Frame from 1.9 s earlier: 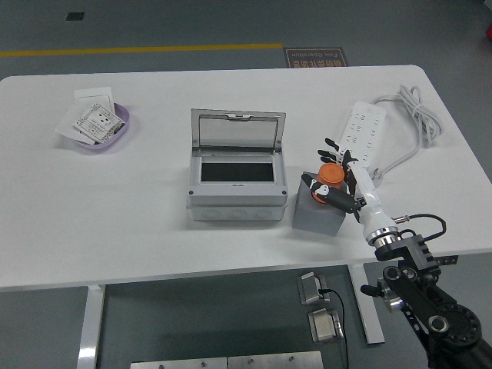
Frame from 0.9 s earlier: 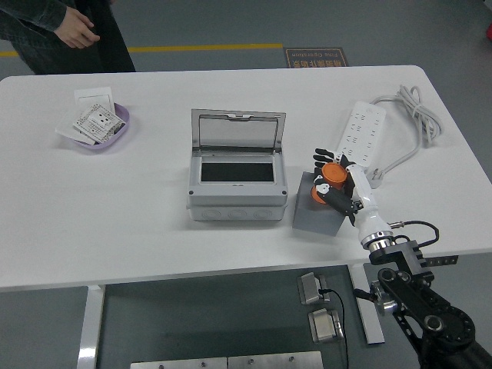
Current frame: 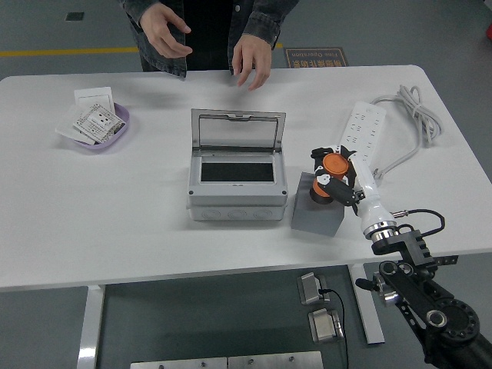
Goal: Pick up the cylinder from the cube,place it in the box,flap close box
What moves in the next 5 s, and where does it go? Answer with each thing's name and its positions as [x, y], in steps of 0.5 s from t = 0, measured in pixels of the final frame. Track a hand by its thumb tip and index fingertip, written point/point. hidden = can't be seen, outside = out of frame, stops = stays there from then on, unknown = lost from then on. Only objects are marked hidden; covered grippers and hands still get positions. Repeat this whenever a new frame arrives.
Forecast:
orange cylinder: [331, 175] [335, 141] [277, 144] [255, 155] [241, 161] [244, 160] [246, 164] [243, 170] stops
white and black robot hand: [318, 168]/[312, 151] [314, 136]/[308, 125] [254, 148]/[248, 131] [235, 162]/[227, 145] [223, 170]/[214, 153] [225, 167]/[215, 152] [219, 173]/[215, 153] [208, 182]/[217, 151] [217, 151]/[227, 118] [217, 111]/[229, 78] [230, 117]/[251, 88]
human hand on the left: [190, 31]/[192, 51] outside outside outside outside outside outside [221, 97]/[217, 119] [226, 111]/[224, 135] stops
human hand on the right: [235, 75]/[239, 85] [233, 119]/[238, 143] [238, 118]/[241, 144] [238, 116]/[242, 142] [239, 115]/[242, 141] [240, 113]/[242, 141] [240, 111]/[242, 141] stops

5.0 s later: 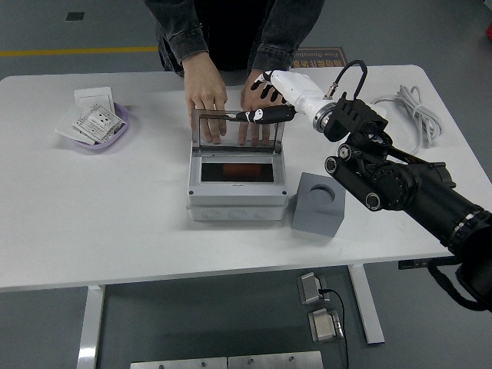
transparent hinged box lid: [238, 131] [238, 131] [238, 138] [237, 157] [237, 166] stops
white and black robot hand: [230, 117]/[251, 88] [232, 133]/[244, 102] [229, 151]/[238, 117] [227, 172]/[234, 136] [231, 179]/[238, 141] [258, 156]/[268, 120] [329, 134]/[334, 92] [415, 111]/[406, 75] [430, 81]/[421, 70] [418, 89]/[410, 80] [420, 90]/[415, 81]
human hand on the left: [226, 111]/[224, 135] [225, 111]/[224, 135] [224, 109]/[224, 131] [226, 106]/[227, 133] [155, 44]/[158, 65] outside outside outside outside outside outside
human hand on the right: [242, 110]/[242, 144] [241, 110]/[242, 144] [241, 110]/[242, 142] [241, 110]/[242, 139] [235, 107]/[248, 118] outside outside outside outside outside outside

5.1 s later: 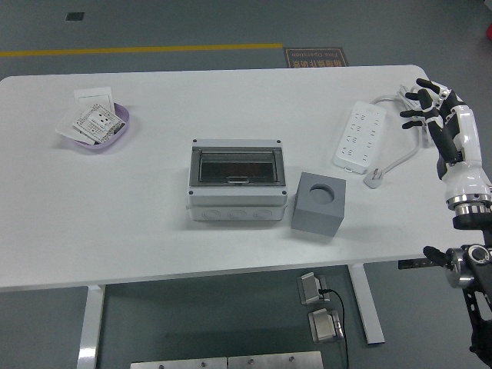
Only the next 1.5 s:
white and black robot hand: [421, 90]/[417, 81] [429, 87]/[424, 78] [432, 86]/[427, 77] [427, 85]/[423, 77]

